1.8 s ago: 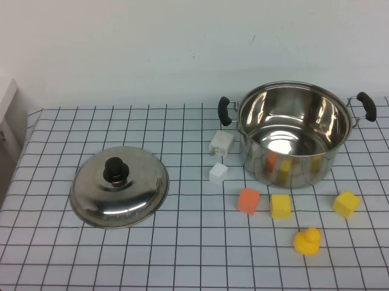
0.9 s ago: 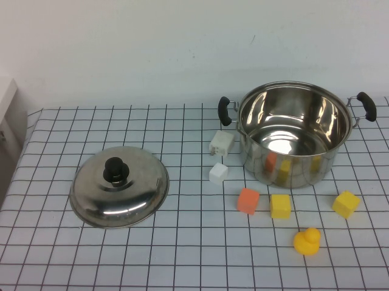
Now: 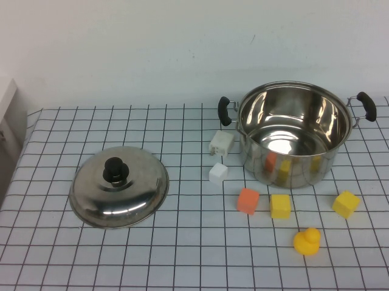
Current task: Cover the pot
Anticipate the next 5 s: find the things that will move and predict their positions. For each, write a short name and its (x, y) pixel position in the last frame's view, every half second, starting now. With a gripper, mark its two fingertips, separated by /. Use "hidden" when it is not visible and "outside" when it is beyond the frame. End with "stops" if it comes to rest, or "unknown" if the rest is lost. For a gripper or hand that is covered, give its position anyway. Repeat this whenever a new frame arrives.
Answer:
steel lid with black knob: (120, 186) (120, 186) (120, 186) (120, 186) (120, 186) (120, 186) (119, 183) (159, 154) (228, 107) (274, 85) (287, 100)
robot's left gripper: outside outside (33, 68)/(33, 68) (111, 124)/(111, 124) (111, 155)/(133, 157) (104, 166)/(126, 166) (110, 164)/(125, 164) (112, 105)/(129, 107) (207, 30)/(225, 32) (268, 47)/(284, 53) (293, 74)/(307, 83)

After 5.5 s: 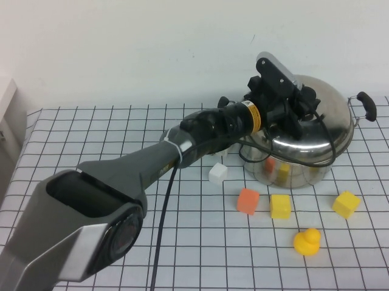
steel lid with black knob: (299, 115) (297, 92) (296, 105) (296, 110) (293, 110) (290, 111) (288, 111) (286, 111) (285, 114) stops
steel pot with black handles: (294, 133) (294, 133) (294, 133) (293, 132) (290, 130) (289, 131) (288, 130) stops
robot's left gripper: (304, 88)/(316, 100) (301, 53)/(315, 63) (297, 80)/(311, 89) (295, 83)/(309, 90) (291, 83)/(306, 90) (293, 85)/(306, 93) (289, 85)/(303, 93) (287, 83)/(301, 90) (287, 87)/(301, 94) (288, 88)/(303, 96) (288, 60)/(307, 69)

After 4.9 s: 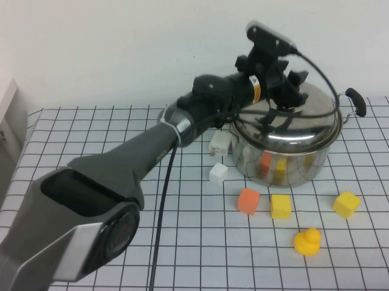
robot's left gripper: (290, 65)/(306, 74) (281, 37)/(297, 44) outside outside (123, 89)/(123, 89) (200, 197)/(200, 197) (103, 118)/(103, 118) outside outside outside outside

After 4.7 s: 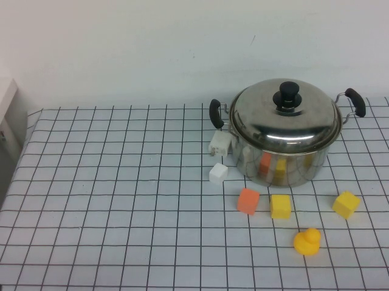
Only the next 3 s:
steel lid with black knob: (286, 115) (286, 115) (286, 115) (286, 115) (286, 115) (284, 116) (276, 121)
steel pot with black handles: (286, 132) (286, 132) (286, 132) (286, 132) (286, 132) (284, 132) (276, 138)

